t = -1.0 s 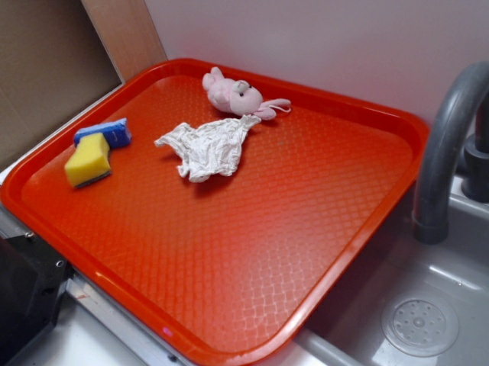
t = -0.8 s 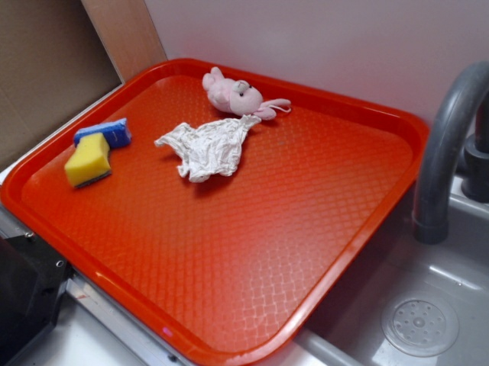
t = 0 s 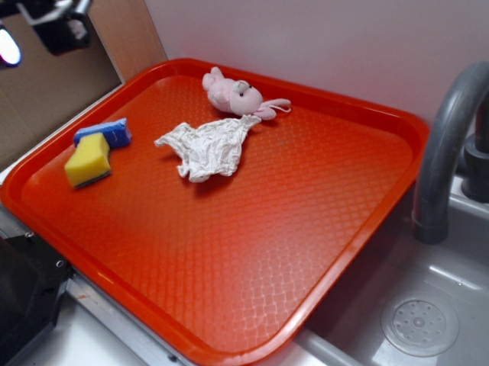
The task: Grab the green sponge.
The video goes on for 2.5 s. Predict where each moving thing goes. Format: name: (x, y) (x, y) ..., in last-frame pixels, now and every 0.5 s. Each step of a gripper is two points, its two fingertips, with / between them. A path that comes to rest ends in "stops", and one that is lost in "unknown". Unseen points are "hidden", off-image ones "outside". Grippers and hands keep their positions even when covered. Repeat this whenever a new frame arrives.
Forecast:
yellow sponge with green scouring pad: (89, 161) (89, 161) (89, 161) (85, 156) (85, 157) (68, 138)
robot's right gripper: (9, 41)/(67, 27) (46, 77)/(102, 66) (51, 121)/(104, 116) (66, 152)/(116, 146) (73, 159)/(118, 153) (66, 140)/(104, 134)

